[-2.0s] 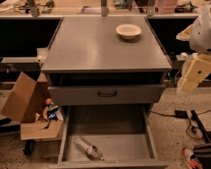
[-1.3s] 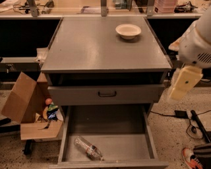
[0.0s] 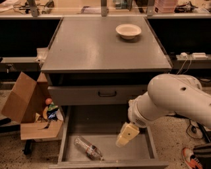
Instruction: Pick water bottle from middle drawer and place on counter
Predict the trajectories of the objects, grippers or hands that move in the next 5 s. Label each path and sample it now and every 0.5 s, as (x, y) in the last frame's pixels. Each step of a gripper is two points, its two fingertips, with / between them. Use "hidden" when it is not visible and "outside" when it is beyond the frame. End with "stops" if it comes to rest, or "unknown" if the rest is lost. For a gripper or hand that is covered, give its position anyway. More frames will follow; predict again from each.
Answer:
clear plastic water bottle: (88, 148) (88, 148) (88, 148) (88, 148) (88, 148) (88, 148) (88, 148) (89, 148) (90, 146) (91, 139) (92, 132)
robot gripper: (119, 145)/(119, 136) (117, 145)/(117, 136) (107, 148)/(108, 140) (95, 152)/(97, 144) (89, 154)/(92, 146) (84, 155)/(88, 147) (81, 155)/(86, 147) (81, 154)/(87, 146) (83, 150)/(88, 143) (84, 142)/(90, 134) (85, 134)/(91, 125)

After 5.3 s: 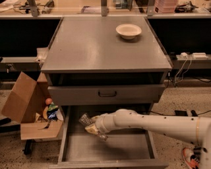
clear plastic water bottle: (93, 127) (93, 126) (92, 122) (89, 115) (84, 106) (86, 99) (89, 82) (94, 59) (97, 57) (108, 50) (119, 43)
robot gripper: (86, 129)/(92, 119) (86, 127)/(92, 117) (84, 125)/(89, 113) (81, 121)/(83, 107) (76, 114)/(77, 97) (78, 107)/(78, 90) (80, 90)/(80, 72) (87, 68)/(87, 49) (90, 65)/(91, 46) (101, 56)/(102, 40) (110, 48)/(112, 34)

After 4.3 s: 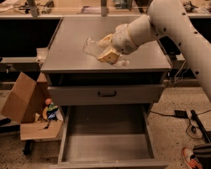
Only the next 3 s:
clear plastic water bottle: (105, 53) (115, 45) (121, 43) (124, 44) (123, 45) (122, 47) (118, 50)
robot gripper: (98, 59)/(99, 42) (107, 50)/(109, 36) (113, 47)/(116, 34) (115, 47)/(119, 35) (114, 49)/(119, 38) (112, 52)/(119, 38) (112, 54)/(118, 40)

